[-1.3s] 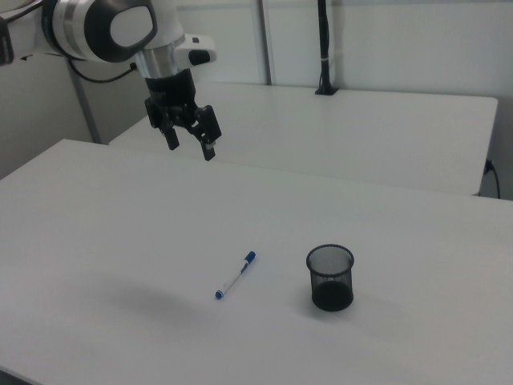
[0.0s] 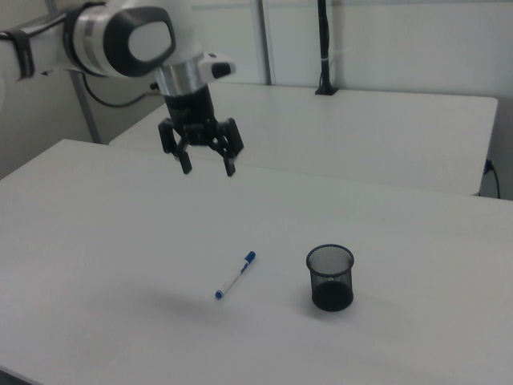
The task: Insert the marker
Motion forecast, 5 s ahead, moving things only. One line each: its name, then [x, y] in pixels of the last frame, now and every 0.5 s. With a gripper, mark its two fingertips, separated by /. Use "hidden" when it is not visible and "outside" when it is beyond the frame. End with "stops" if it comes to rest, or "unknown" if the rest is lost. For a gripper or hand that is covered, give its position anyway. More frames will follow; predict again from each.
white marker with blue cap: [236, 275] [236, 275] [236, 275] [234, 274] [231, 273] [258, 254] [290, 232] [317, 218] [329, 225] [336, 236] [334, 253]
gripper: [231, 173]/[191, 171] [263, 216]/[227, 214] [269, 246]/[239, 238] [268, 261]/[244, 254] [255, 258]/[249, 256] [268, 217]/[263, 215] [312, 181]/[305, 179] [340, 192]/[332, 190] [356, 200]/[348, 198] [352, 208]/[343, 207] [350, 219]/[341, 217]

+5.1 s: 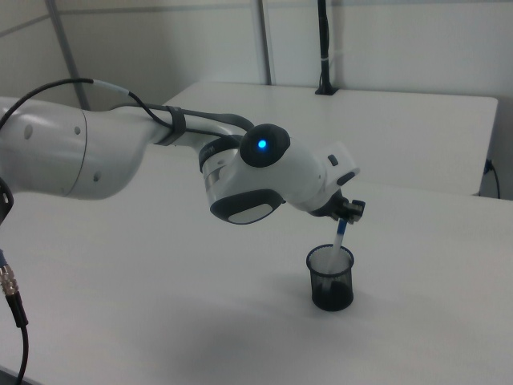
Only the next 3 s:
white marker with blue cap: [334, 255] [334, 263] [334, 270] stops
gripper: [352, 219]/[340, 217] [365, 202]/[325, 194] [333, 161]/[291, 149] [288, 158]/[242, 140] [237, 155]/[200, 136] [229, 149]/[194, 139] [232, 153]/[197, 147]

